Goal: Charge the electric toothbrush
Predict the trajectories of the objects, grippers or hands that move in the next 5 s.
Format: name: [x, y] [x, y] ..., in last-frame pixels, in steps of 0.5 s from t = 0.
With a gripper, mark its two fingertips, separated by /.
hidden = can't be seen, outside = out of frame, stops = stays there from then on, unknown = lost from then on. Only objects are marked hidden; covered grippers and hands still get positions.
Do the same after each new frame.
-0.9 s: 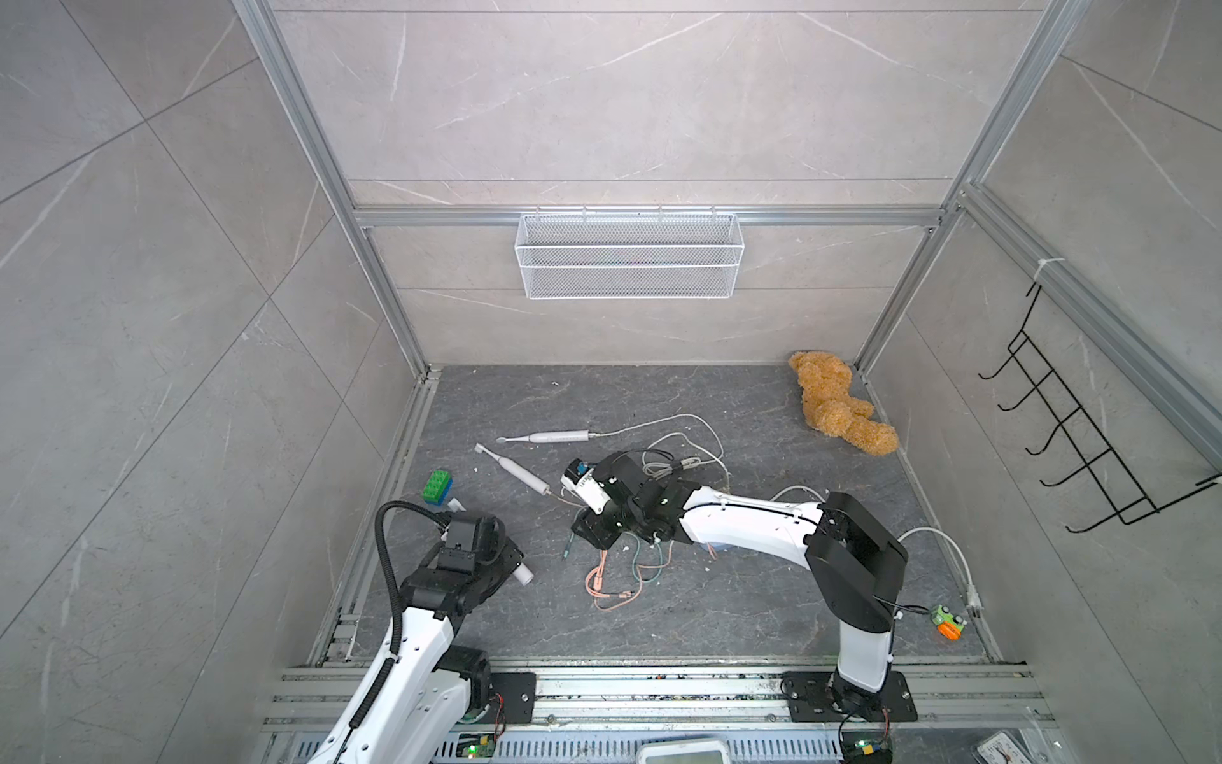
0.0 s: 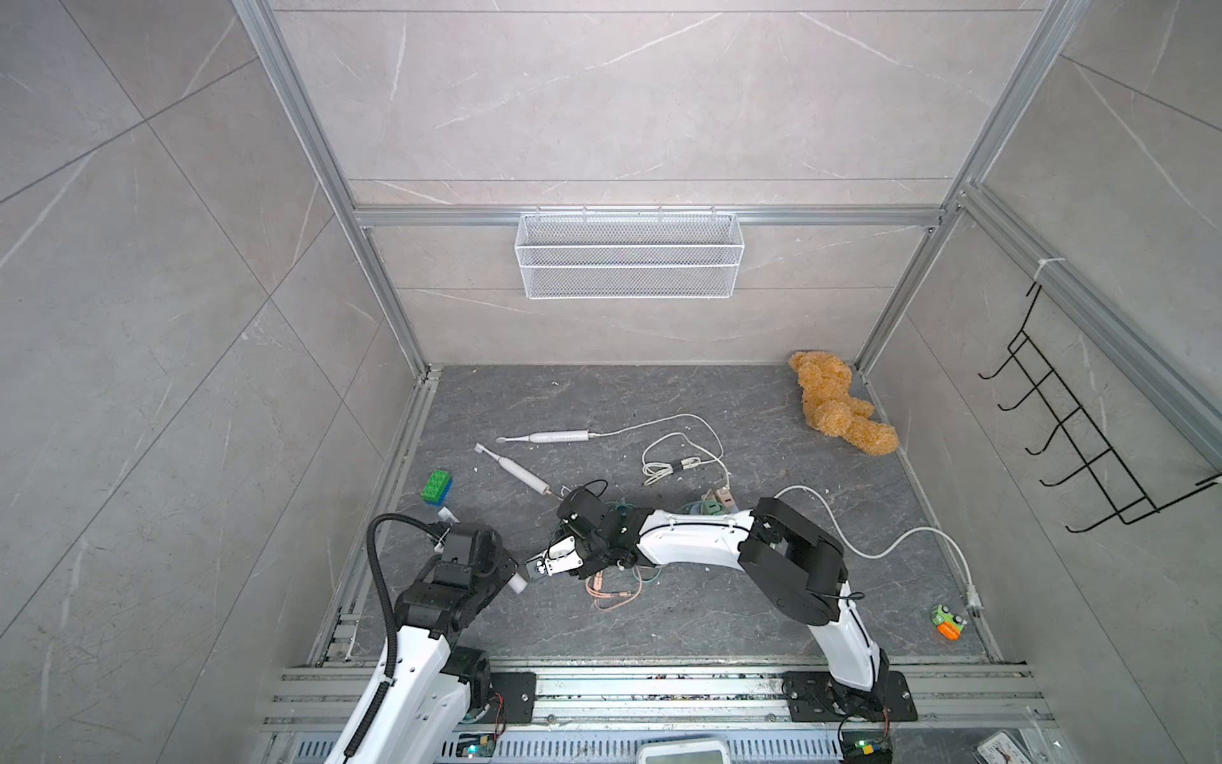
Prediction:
white electric toothbrush: [483, 552] [483, 552] [483, 552] [483, 552] [483, 552] [490, 542] [501, 527] [513, 511] [521, 484] [527, 469] [528, 467]
robot's left gripper: [497, 569]/[505, 560] [495, 570]/[503, 561] [495, 570]/[502, 561] [495, 570]/[502, 562] [494, 570]/[502, 562] [491, 569]/[499, 560] [491, 556]/[498, 547] [520, 518]/[522, 510] [537, 488]/[536, 482] [546, 478]/[545, 474] [545, 477]/[543, 473]
robot's right gripper: [564, 561]/[558, 542] [567, 543]/[561, 529] [564, 544]/[560, 532] [555, 546]/[553, 544] [556, 544]/[554, 540] [557, 543]/[557, 541] [556, 537]/[556, 535] [562, 526]/[562, 525] [568, 522]/[568, 522] [579, 518]/[579, 519] [576, 512]/[576, 513]

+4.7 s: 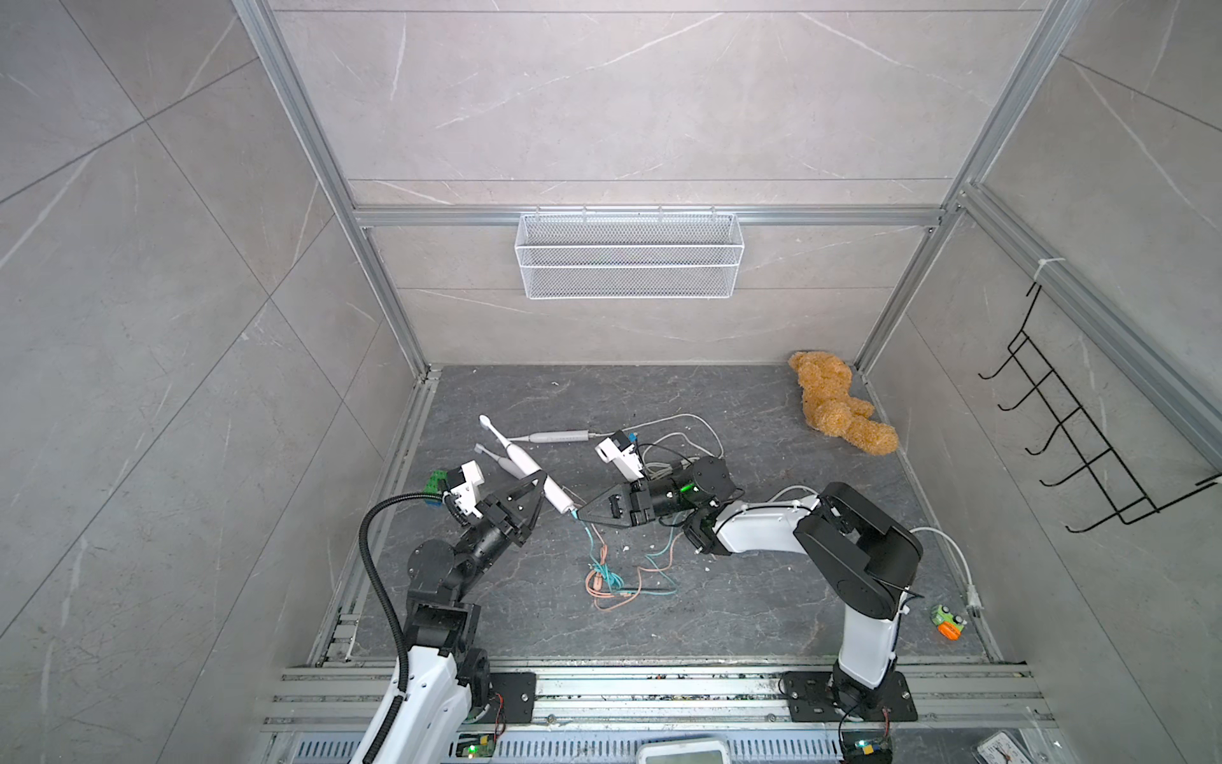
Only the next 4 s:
white electric toothbrush: [529, 468] [528, 467] [527, 466] [524, 473] [530, 499] [525, 538] [516, 554] stops
robot's left gripper: [547, 478]/[546, 474] [544, 477]/[543, 473] [546, 478]/[544, 475] [550, 483]/[550, 481] [546, 498]/[546, 495] [539, 560]/[544, 552] [526, 577]/[537, 564] [494, 553]/[531, 518] [434, 530]/[482, 507]
robot's right gripper: [579, 515]/[578, 515] [573, 513]/[572, 514] [571, 515]/[570, 515] [575, 515]/[574, 515] [578, 516]/[577, 518] [636, 470]/[666, 451] [742, 456]/[798, 450] [794, 466]/[848, 473] [793, 468]/[840, 475]

